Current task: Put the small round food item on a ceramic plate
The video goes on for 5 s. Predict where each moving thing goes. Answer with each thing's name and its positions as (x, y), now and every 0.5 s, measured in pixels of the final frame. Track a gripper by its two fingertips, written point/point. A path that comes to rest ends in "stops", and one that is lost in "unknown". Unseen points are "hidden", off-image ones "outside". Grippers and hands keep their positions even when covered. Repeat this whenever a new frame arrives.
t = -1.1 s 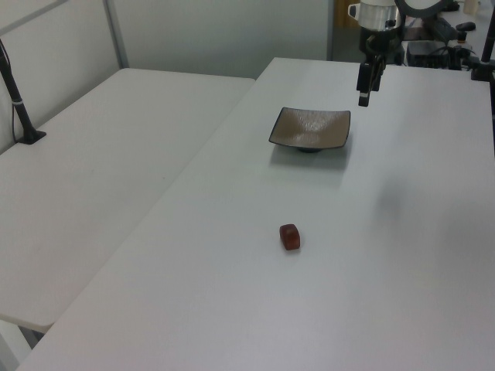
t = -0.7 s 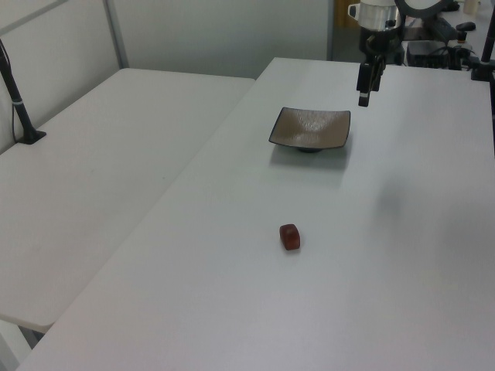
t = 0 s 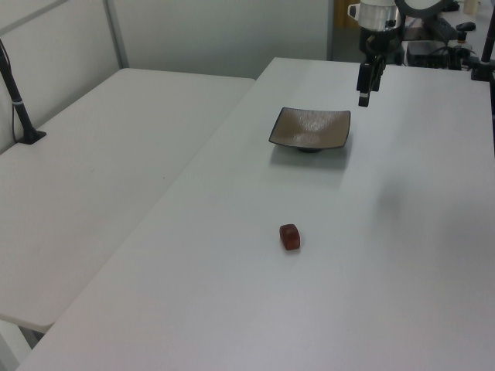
small reddish-brown food item: (290, 237) (290, 237) (290, 237) (290, 237) (290, 237) (290, 237) (289, 237) (289, 238) (295, 227) (300, 175) (309, 126)
gripper: (374, 92)/(364, 106) (372, 101)/(359, 115) (351, 125)/(329, 136) (331, 162)/(301, 171) (314, 195)/(279, 200) (303, 215)/(269, 221) (302, 232)/(269, 240) (289, 238)/(279, 241) (292, 229)/(289, 231) (299, 179)/(297, 182) (310, 127)/(309, 129)

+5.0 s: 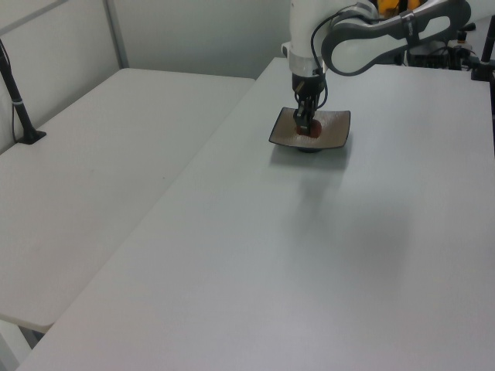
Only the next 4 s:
small reddish-brown food item: (309, 128) (311, 109) (306, 130) stops
gripper: (309, 129)/(307, 132) (311, 108)/(307, 113) (314, 110)/(303, 128) (316, 105)/(304, 123) (348, 96)/(334, 111) (373, 90)/(361, 106) (382, 88)/(371, 103) stops

